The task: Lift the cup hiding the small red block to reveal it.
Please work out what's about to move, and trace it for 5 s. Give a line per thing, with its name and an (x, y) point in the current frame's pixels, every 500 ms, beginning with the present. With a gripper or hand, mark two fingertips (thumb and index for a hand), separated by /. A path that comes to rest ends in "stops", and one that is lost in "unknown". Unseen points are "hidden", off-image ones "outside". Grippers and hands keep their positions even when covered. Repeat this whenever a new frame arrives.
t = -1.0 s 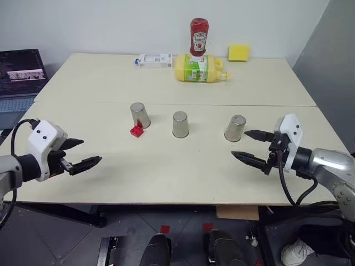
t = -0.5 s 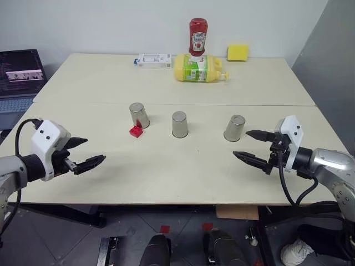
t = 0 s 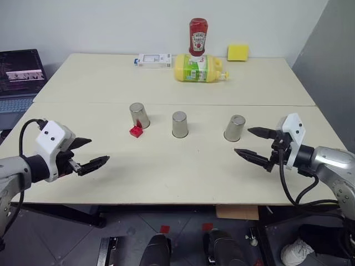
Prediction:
small red block: (136, 131) (136, 131) hidden hidden hidden hidden hidden hidden hidden (181, 131) (181, 131)
metal cup: (140, 116) (140, 116) (136, 120) (131, 124) (157, 106) (180, 126) (180, 126) (179, 125) (174, 120) (169, 114) (156, 119)
metal cup: (180, 125) (180, 125) (180, 125) (180, 125) (168, 128) (126, 124) (126, 124) (126, 124) hidden hidden (126, 124)
left gripper: (92, 140)/(110, 157) (95, 135)/(113, 153) (99, 136)/(116, 154) (102, 136)/(118, 154) (101, 136)/(118, 154) (106, 133)/(122, 151) (127, 123)/(143, 139) (165, 113)/(177, 127) (166, 110)/(178, 120) (168, 107)/(179, 113) (158, 111)/(169, 116)
right gripper: (247, 129)/(234, 149) (254, 132)/(240, 151) (254, 130)/(239, 149) (253, 128)/(238, 147) (251, 129)/(237, 148) (248, 127)/(235, 146) (235, 128)/(222, 149) (229, 135)/(217, 159) stops
hand on the left: outside outside outside (135, 131)/(131, 112) (161, 113)/(155, 94) (188, 134)/(169, 124) outside outside outside outside outside
hand on the right: outside outside outside (301, 43)/(294, 50) (162, 117)/(157, 129) (157, 111)/(142, 121) (308, 85)/(304, 82) outside outside outside outside

